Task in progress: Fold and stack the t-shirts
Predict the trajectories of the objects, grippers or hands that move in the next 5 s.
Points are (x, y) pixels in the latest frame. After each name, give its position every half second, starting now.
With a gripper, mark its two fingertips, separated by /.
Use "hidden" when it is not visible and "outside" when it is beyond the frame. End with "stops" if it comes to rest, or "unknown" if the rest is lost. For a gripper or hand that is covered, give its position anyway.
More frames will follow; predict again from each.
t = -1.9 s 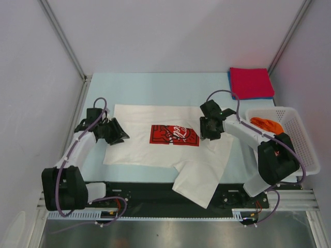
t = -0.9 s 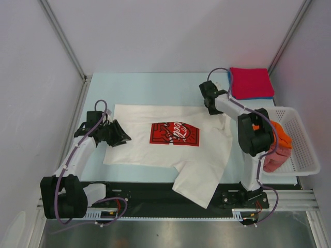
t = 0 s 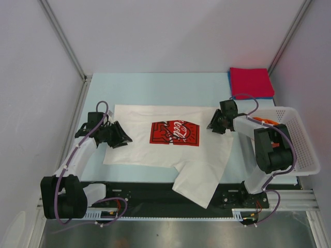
robot's left gripper: (127, 143)/(131, 140) (127, 143)/(132, 141) (127, 143)/(131, 140) (137, 144)/(142, 141) (187, 139)/(191, 137) (191, 144)/(194, 142) (190, 144)/(195, 142) (189, 144)/(194, 142) (190, 143)/(191, 142) stops
robot's right gripper: (208, 127)/(212, 130) (206, 125)/(208, 127) (203, 130)/(203, 130) (193, 136)/(200, 142) (223, 133)/(227, 136) (224, 134)/(230, 137) (224, 134)/(229, 137) (224, 136)/(229, 139) (223, 136)/(228, 138) (223, 136)/(227, 138) (222, 140)/(227, 142)

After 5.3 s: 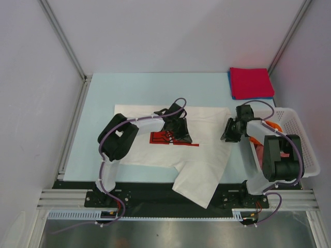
robot's left gripper: (192, 141)/(192, 141) (192, 141)/(192, 141) (189, 141)/(189, 141) (189, 145)/(189, 145) (188, 137)/(188, 137) (190, 123)/(190, 123) (187, 117)/(187, 117) (188, 114)/(188, 114) (160, 114)/(167, 111) (143, 123)/(149, 120) (140, 124)/(145, 121)
robot's right gripper: (221, 139)/(225, 140) (224, 141)/(224, 141) (223, 145)/(223, 145) (224, 148)/(224, 148) (223, 141)/(223, 141) (222, 122)/(222, 122) (220, 114)/(220, 114) (218, 108)/(222, 110) (229, 109)/(233, 111) (224, 110)/(230, 112) (222, 110)/(227, 112)

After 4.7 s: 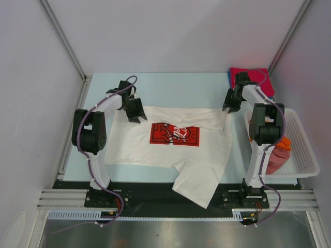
robot's left gripper: (141, 122)/(146, 119) (139, 124)/(144, 121) (137, 125)/(142, 122) (135, 125)/(140, 123) (139, 122)/(144, 120) (178, 125)/(183, 123) (180, 123)/(184, 122) (181, 124)/(186, 123) (183, 126)/(187, 124) (184, 128)/(185, 127) (184, 128)/(184, 128)
robot's right gripper: (224, 110)/(229, 112) (221, 107)/(227, 111) (223, 106)/(224, 108) (228, 110)/(228, 110) (227, 108)/(237, 113) (220, 119)/(227, 122) (218, 120)/(224, 122) (219, 120)/(224, 123) (218, 123)/(224, 125) (220, 128)/(222, 128) (228, 126)/(228, 126)

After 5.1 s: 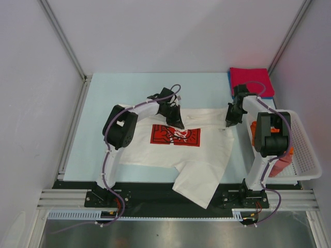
robot's left gripper: (183, 128)/(183, 128) (180, 130)/(183, 130) (175, 128)/(178, 128) (173, 134)/(176, 133) (173, 132)/(177, 132) (180, 129)/(184, 128) (182, 129)/(187, 127) (185, 129)/(187, 128) (186, 129)/(188, 128) (186, 131)/(186, 131) (185, 132)/(185, 132)
robot's right gripper: (228, 126)/(228, 126) (230, 128)/(232, 128) (223, 120)/(228, 121) (210, 121)/(211, 121) (208, 103)/(211, 103) (224, 120)/(230, 123) (222, 121)/(228, 124) (222, 125)/(228, 127) (223, 129)/(228, 130) (228, 130)/(228, 130) (230, 129)/(230, 129)

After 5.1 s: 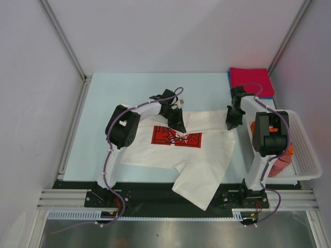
robot's left gripper: (185, 132)/(185, 132) (170, 122)/(175, 120) (130, 115)/(136, 111) (119, 115)/(123, 112) (119, 107)/(124, 104) (124, 105)/(126, 103) (125, 104)/(125, 104) (120, 102)/(120, 102) (113, 107)/(118, 102) (115, 118)/(120, 114) (121, 116)/(126, 113)
robot's right gripper: (230, 129)/(230, 129) (229, 122)/(238, 124) (223, 111)/(233, 114) (226, 112)/(230, 114) (226, 112)/(230, 114) (224, 111)/(229, 114) (228, 112)/(228, 112) (232, 112)/(232, 112) (231, 111)/(233, 112) (231, 109)/(241, 113) (231, 108)/(241, 112)

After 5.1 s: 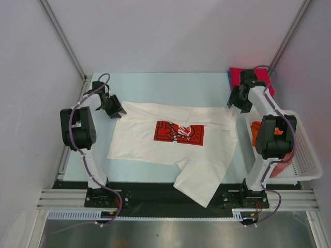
robot's left gripper: (122, 117)/(126, 113) (119, 118)/(124, 114) (120, 119)/(124, 116) (120, 121)/(123, 119) (121, 119)/(121, 119) (119, 119)/(119, 119) (116, 118)/(118, 117) (108, 112)/(117, 108) (114, 103)/(122, 100) (120, 105)/(125, 103) (121, 103)/(121, 103)
robot's right gripper: (230, 108)/(240, 112) (211, 122)/(222, 124) (205, 132)/(208, 133) (204, 138)/(204, 138) (204, 141)/(204, 141) (204, 142)/(204, 142) (204, 141)/(204, 141) (214, 124)/(221, 127) (226, 106)/(236, 110) stops

